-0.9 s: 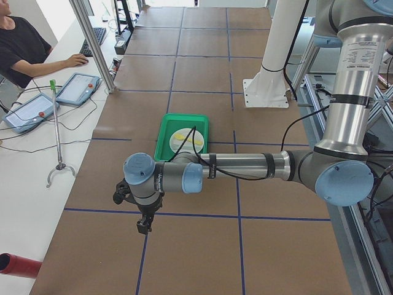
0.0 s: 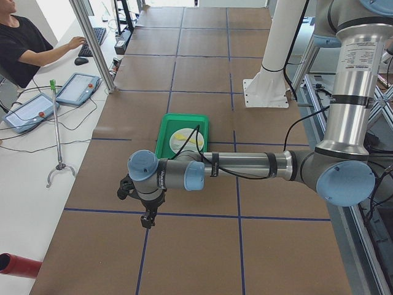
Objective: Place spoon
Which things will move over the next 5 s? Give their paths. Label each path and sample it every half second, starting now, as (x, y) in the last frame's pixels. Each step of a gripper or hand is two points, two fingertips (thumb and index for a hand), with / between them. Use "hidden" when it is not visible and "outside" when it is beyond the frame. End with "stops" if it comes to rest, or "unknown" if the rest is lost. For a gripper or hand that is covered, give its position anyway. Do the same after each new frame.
yellow spoon: (189, 140) (189, 140) (189, 140) (189, 140) (189, 140) (189, 139) (189, 139) (189, 136) (188, 129) (188, 122) (187, 124)
black robot gripper: (146, 228)/(154, 226) (152, 180)/(159, 178) (160, 153)/(166, 153) (169, 143)/(175, 145) (175, 141)/(181, 143) (180, 141)/(185, 142) (181, 139)/(186, 141) (183, 136)/(187, 136) (183, 129)/(187, 129) (183, 124)/(186, 123) (176, 125)/(179, 124)
person's hand: (82, 39)/(86, 40) (83, 35)/(87, 35) (84, 40)/(88, 42) (84, 54)/(88, 58) stops

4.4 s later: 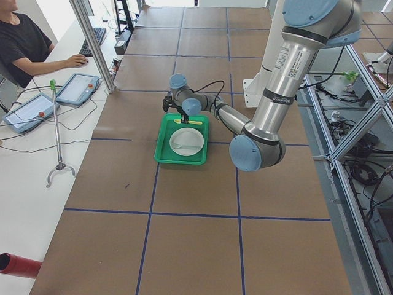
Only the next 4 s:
black robot gripper: (184, 124)/(187, 123) (177, 125)/(180, 124) (171, 126)/(174, 125) (164, 131)/(167, 131) (152, 162)/(156, 162) (140, 194)/(146, 193) (141, 212)/(147, 211) (152, 220)/(156, 219) (162, 228)/(165, 226)

